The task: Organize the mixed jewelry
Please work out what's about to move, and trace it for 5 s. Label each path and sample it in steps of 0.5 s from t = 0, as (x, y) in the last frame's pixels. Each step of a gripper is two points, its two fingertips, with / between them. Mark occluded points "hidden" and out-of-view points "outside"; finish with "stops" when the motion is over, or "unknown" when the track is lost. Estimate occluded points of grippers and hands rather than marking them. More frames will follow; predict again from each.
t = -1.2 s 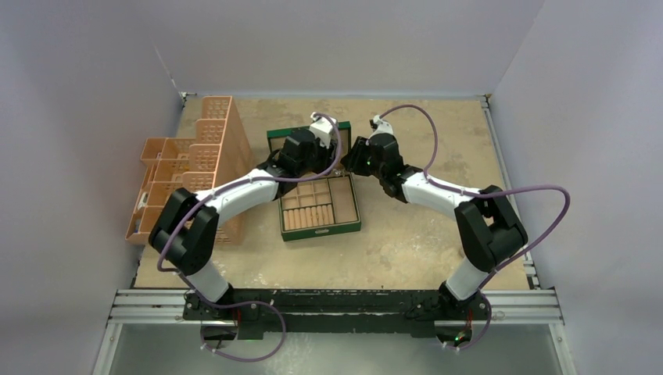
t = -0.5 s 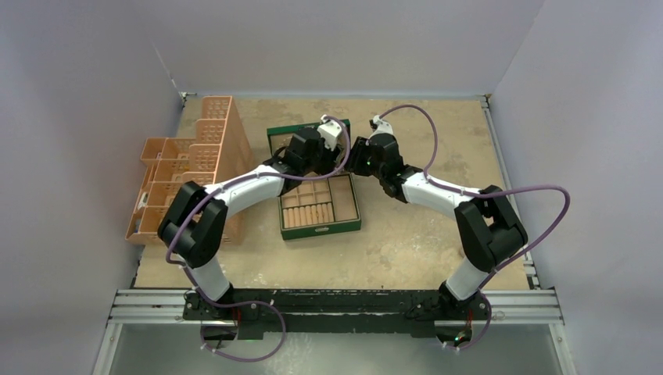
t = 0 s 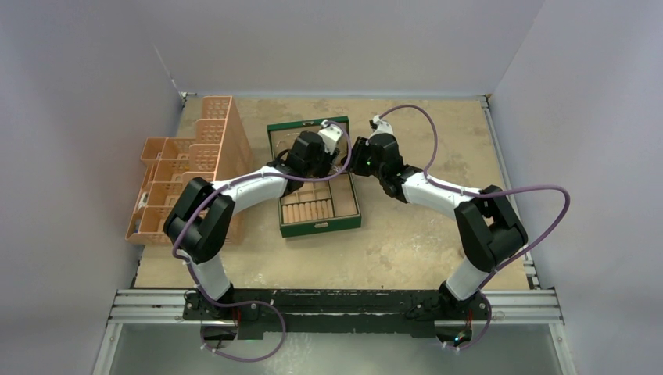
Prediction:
robot's right gripper: (343, 160)/(349, 161) (342, 162)/(349, 163) (342, 166)/(345, 166) (342, 164)/(342, 164) (342, 150)/(342, 150) (335, 153)/(335, 153) (330, 152)/(330, 152) (330, 148)/(330, 148) (329, 149)/(332, 150) (339, 149)/(343, 152) (341, 151)/(346, 153)

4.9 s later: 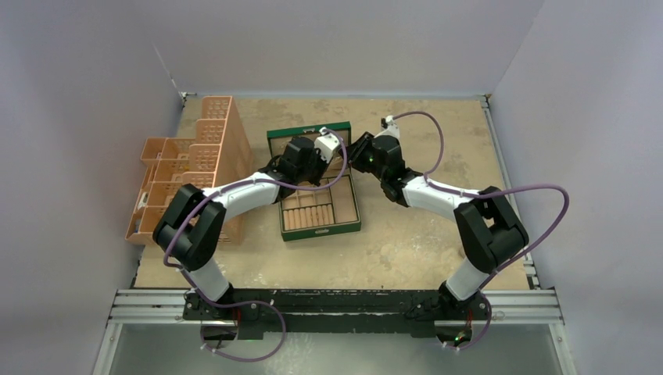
green jewelry box: (314, 181) (314, 181) (314, 181) (314, 181) (314, 181) (314, 183) (317, 195) (318, 202) stops
robot's left gripper: (326, 168)/(327, 169) (325, 166)/(326, 167) (324, 161)/(327, 163) (310, 137)/(331, 148) (263, 118)/(288, 116) (269, 132)/(291, 130) (270, 141)/(291, 142) (271, 176)/(287, 176) (275, 216)/(292, 213) (279, 224)/(290, 222) (275, 199)/(287, 198)
robot's right gripper: (341, 150)/(346, 153) (340, 160)/(345, 163) (343, 160)/(348, 163) (346, 147)/(362, 152) (336, 111)/(354, 116) (337, 126)/(350, 128) (347, 153)/(357, 154) (360, 202)/(369, 202) (357, 212)/(368, 213) (358, 216)/(366, 216) (363, 188)/(374, 189)

